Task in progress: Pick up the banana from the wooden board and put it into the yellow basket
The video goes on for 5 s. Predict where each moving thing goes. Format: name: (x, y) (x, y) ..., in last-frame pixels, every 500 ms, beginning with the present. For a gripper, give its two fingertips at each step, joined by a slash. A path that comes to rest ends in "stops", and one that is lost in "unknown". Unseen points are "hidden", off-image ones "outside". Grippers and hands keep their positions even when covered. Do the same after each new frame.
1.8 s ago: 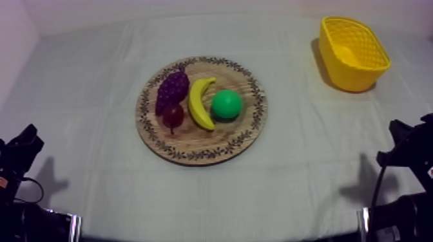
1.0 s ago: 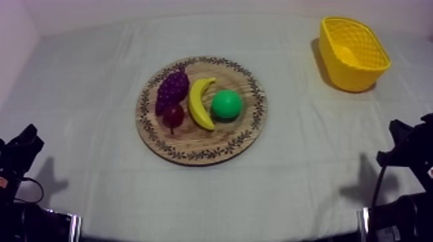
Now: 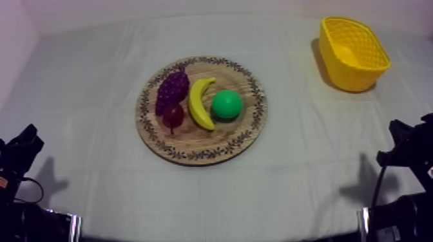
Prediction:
robot's right gripper: (393, 124)/(393, 123) (393, 124)/(393, 124) (393, 124)/(393, 124) (392, 106)/(392, 106) (375, 50)/(375, 50) outside (254, 13)/(255, 12) (226, 22)/(226, 22) (210, 30)/(211, 30) (197, 38)/(224, 27) (187, 50)/(234, 30)

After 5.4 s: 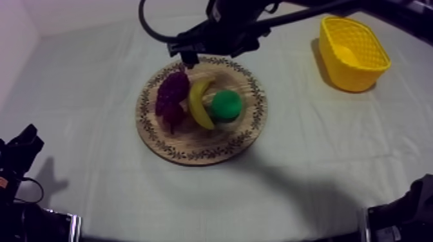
yellow banana: (199, 103) (199, 103) (199, 103) (200, 103) (206, 96) (238, 64) (298, 35) (368, 15) (370, 36) (365, 57) hidden
green pear: (226, 105) (226, 105) (226, 105) (226, 105) (231, 97) (221, 82) (211, 77) (210, 80) (213, 72) stops
dark red fruit with stem: (173, 116) (173, 116) (173, 116) (173, 116) (172, 117) (168, 118) (166, 118) stops
robot's right gripper: (189, 68)/(231, 53) (187, 94)/(224, 80) (184, 101)/(216, 86) (183, 102)/(211, 87) (192, 98)/(203, 92) (217, 62)/(229, 57) (291, 9)/(304, 7) (357, 6)/(368, 6) (355, 30)/(364, 29) (337, 47)/(362, 41) (369, 25)/(374, 24)

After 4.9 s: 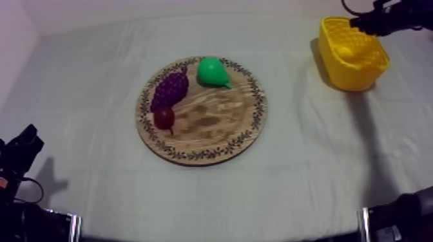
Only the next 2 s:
robot's right gripper: (361, 27)/(370, 26) (386, 56)/(387, 56) (383, 118)/(384, 118) (389, 124)/(390, 124) (389, 125)/(389, 124)

